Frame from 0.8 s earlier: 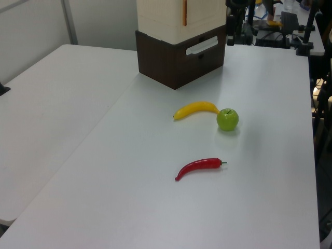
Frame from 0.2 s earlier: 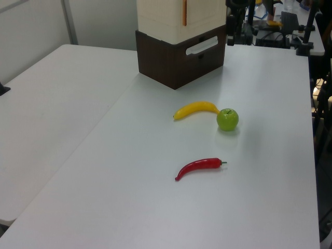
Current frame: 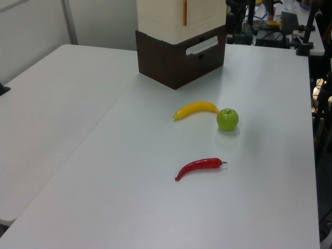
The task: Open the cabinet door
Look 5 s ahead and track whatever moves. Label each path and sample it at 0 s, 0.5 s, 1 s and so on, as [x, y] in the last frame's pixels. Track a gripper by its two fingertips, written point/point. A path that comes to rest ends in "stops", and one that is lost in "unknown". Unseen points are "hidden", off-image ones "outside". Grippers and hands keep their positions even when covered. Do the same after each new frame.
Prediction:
gripper: [238, 34]/[231, 44] [229, 25]/[218, 33] [216, 19]/[200, 25] [204, 13]/[188, 17] [194, 12]/[179, 15] [188, 15]/[180, 18] [186, 16]/[183, 17] [187, 16]/[184, 17] [194, 19]/[191, 20] [210, 16]/[195, 22] outside

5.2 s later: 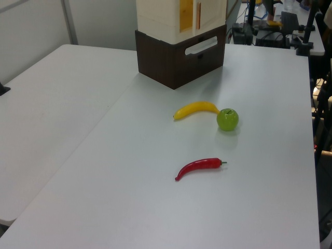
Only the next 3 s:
cream cabinet door with orange handle: [209, 11] [210, 11] [212, 12] [225, 12] [240, 11] [251, 8] [253, 7]
gripper: outside outside outside outside/[207, 4] outside/[232, 3] [233, 2]/[225, 12] [224, 30]/[217, 41]

